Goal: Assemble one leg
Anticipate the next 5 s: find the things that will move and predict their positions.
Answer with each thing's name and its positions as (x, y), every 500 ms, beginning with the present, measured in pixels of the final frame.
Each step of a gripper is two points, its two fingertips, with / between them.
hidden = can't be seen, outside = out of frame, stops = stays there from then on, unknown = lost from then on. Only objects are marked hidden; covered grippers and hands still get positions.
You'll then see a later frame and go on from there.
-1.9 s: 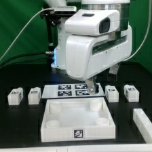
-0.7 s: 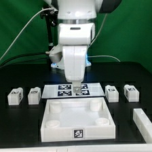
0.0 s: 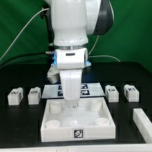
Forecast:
white square tabletop: (77, 120) (75, 121) (74, 122) (84, 124) (100, 128) (107, 129) stops
robot gripper: (74, 108)/(75, 94) (74, 105)/(75, 98) (74, 104)/(75, 100) (82, 106)/(82, 102) (95, 110)/(95, 105) (101, 113)/(99, 105) (101, 116)/(98, 103) (100, 117)/(97, 102) (107, 105)/(109, 92) (119, 94)/(130, 84) (129, 88)/(151, 82)

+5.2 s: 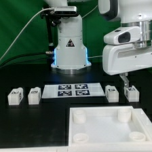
white table leg with tags: (132, 93) (132, 93) (132, 93) (132, 93) (132, 93) (133, 93) (135, 93) (134, 90) (134, 79) (135, 70) (137, 74)
robot gripper: (128, 88)/(151, 82) (120, 90)/(149, 88) (120, 89)/(150, 88) (121, 88)/(151, 87) (121, 91)/(151, 91) (123, 94)/(148, 94) (128, 95)/(141, 94) (127, 91)/(140, 90) (127, 80)/(140, 79) (127, 71)/(142, 68) (128, 74)/(143, 71)

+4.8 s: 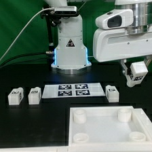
white table leg with tags: (137, 74) (137, 74) (130, 69) (119, 60) (120, 69) (129, 89) (138, 109) (140, 116) (139, 120) (136, 120) (135, 120)
robot gripper: (128, 74)/(143, 71) (128, 74)/(143, 71) (121, 68)/(138, 66) (109, 58)/(128, 56) (110, 66)/(130, 64) (119, 86)/(140, 83) (128, 106)/(150, 102) (130, 113)/(151, 108) (128, 118)/(151, 112) (123, 120)/(151, 112) (120, 121)/(151, 112)

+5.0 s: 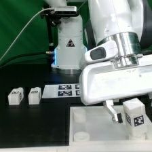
white table leg with tags: (135, 120) (135, 120) (135, 120) (136, 120) (139, 119) (138, 120) (138, 120) (139, 120) stops
robot gripper: (120, 121)/(151, 112) (117, 118)/(151, 109) (118, 107)/(151, 98) (123, 114)/(151, 106) (130, 115)/(147, 111) (128, 113)/(147, 114) (127, 112)/(146, 118) (129, 110)/(147, 119) (126, 109)/(151, 119) (124, 115)/(151, 116) (131, 119)/(150, 114)

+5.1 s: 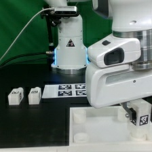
robot gripper: (133, 119)/(149, 114) (128, 117)/(149, 119) (127, 114)/(143, 122) (127, 112)/(143, 123) (124, 112)/(150, 118) (125, 114)/(151, 118) (128, 116)/(150, 118) (129, 115)/(145, 121) (129, 112)/(142, 126) (126, 112)/(151, 122) (120, 120)/(151, 117)

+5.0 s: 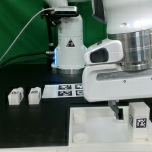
robot gripper: (120, 120)/(151, 117) (125, 120)/(151, 118) (127, 117)/(150, 121) (128, 115)/(150, 122) (128, 113)/(151, 123) (129, 116)/(151, 123) (130, 119)/(151, 121) (128, 119)/(148, 124) (131, 117)/(143, 127) (131, 118)/(144, 125) (127, 119)/(148, 122)

